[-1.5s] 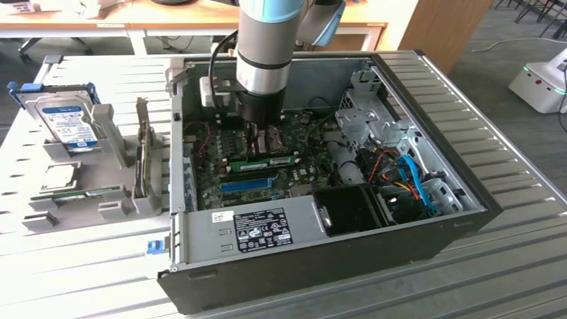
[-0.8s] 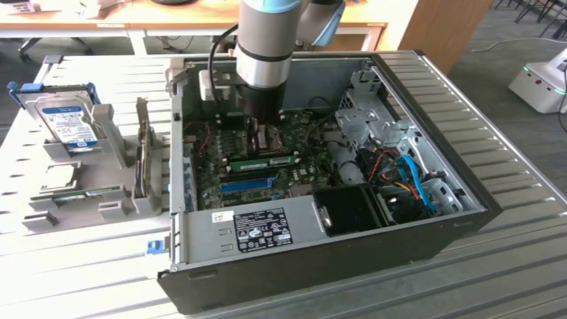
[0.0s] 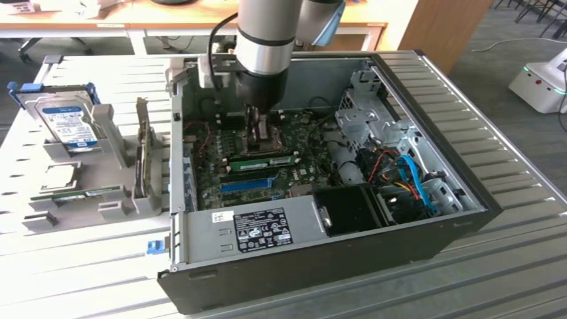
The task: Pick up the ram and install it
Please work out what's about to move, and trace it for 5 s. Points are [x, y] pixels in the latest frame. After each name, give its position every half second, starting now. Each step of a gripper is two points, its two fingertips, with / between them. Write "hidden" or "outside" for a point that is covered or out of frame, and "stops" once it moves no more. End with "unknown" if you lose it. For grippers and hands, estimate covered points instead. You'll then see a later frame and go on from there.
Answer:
black robot gripper: [255, 147]/[255, 144] [255, 143]/[255, 140] [255, 138]/[255, 136] [256, 136]/[256, 133] [258, 135]/[258, 133] [259, 135]/[259, 132] [264, 134]/[264, 131] [268, 133]/[268, 131] [271, 133]/[271, 130] stops

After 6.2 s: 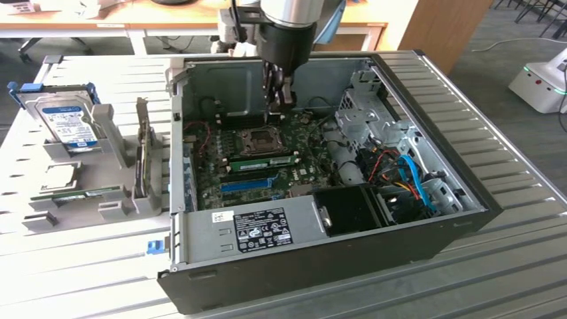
black robot gripper: [273, 122]/[272, 120] [274, 118]/[273, 116] [274, 115]/[273, 113] [275, 113]/[274, 110] stops

